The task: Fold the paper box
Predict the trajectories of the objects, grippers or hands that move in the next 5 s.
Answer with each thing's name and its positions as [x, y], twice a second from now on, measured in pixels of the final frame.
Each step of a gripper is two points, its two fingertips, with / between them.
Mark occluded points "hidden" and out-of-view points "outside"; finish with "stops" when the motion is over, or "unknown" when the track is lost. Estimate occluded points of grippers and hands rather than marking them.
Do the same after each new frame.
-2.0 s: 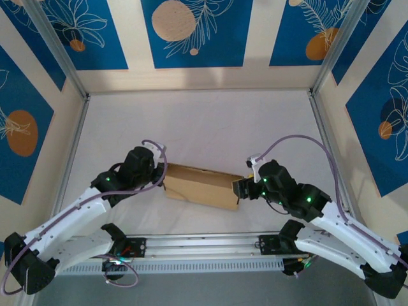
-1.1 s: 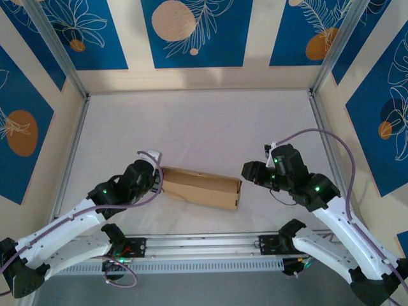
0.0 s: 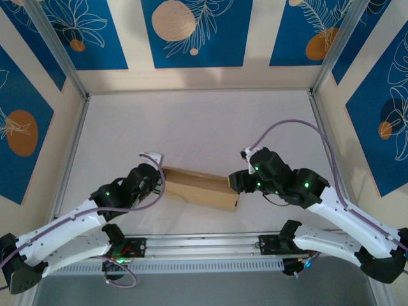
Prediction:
robot's left gripper: [161, 170]/[161, 170] [163, 170]/[163, 170] [159, 170]/[163, 171] [155, 175]/[161, 176] [145, 169]/[150, 170] [162, 161]/[168, 162] [166, 167]/[172, 168] [170, 164]/[176, 165] [172, 161]/[178, 162] stops
robot's right gripper: [231, 178]/[243, 175] [205, 185]/[209, 176] [203, 176]/[203, 175] [199, 176]/[200, 175] [199, 175]/[199, 174] [199, 176]/[199, 175] [199, 179]/[199, 173] [199, 185]/[200, 173] [197, 185]/[199, 172] [199, 188]/[202, 174] [226, 173]/[226, 173]

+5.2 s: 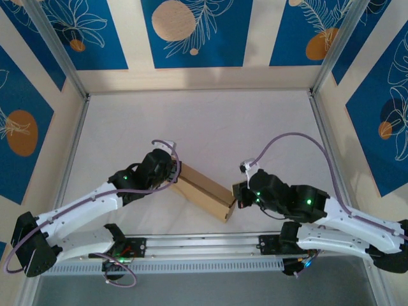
brown cardboard box: [201, 191] [200, 191] [199, 191] [199, 187] [199, 185] [196, 187] [188, 195] [184, 198] [184, 198] [190, 190] [201, 179]
robot's left gripper: [173, 162]/[178, 163] [172, 163]/[177, 164] [172, 163]/[178, 164] [158, 159]/[165, 159] [153, 157]/[162, 158] [155, 162]/[163, 161] [143, 168]/[151, 167] [143, 168]/[153, 167] [134, 188]/[156, 183] [154, 189]/[170, 184] [169, 172]/[184, 166]
robot's right gripper: [233, 186]/[234, 186] [233, 195]/[234, 195] [226, 202]/[227, 201] [231, 193]/[231, 193] [231, 192]/[231, 191] [224, 199]/[225, 199] [214, 208]/[214, 207] [223, 204]/[226, 203] [217, 195]/[232, 194] [216, 188]/[225, 190] [228, 175]/[238, 177]

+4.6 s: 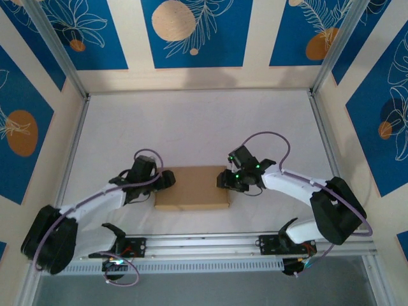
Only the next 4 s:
brown cardboard box: [192, 188] [203, 177] stops
robot's left gripper: [158, 185]/[173, 179] [170, 172]/[185, 166] [162, 167]/[182, 161] [129, 134]/[155, 136] [117, 156]/[140, 157] [121, 145]/[143, 146] stops
robot's right gripper: [219, 185]/[228, 187] [229, 174]/[239, 176] [230, 169]/[249, 173] [245, 136]/[268, 134] [256, 152]/[279, 148] [257, 145]/[277, 144] stops

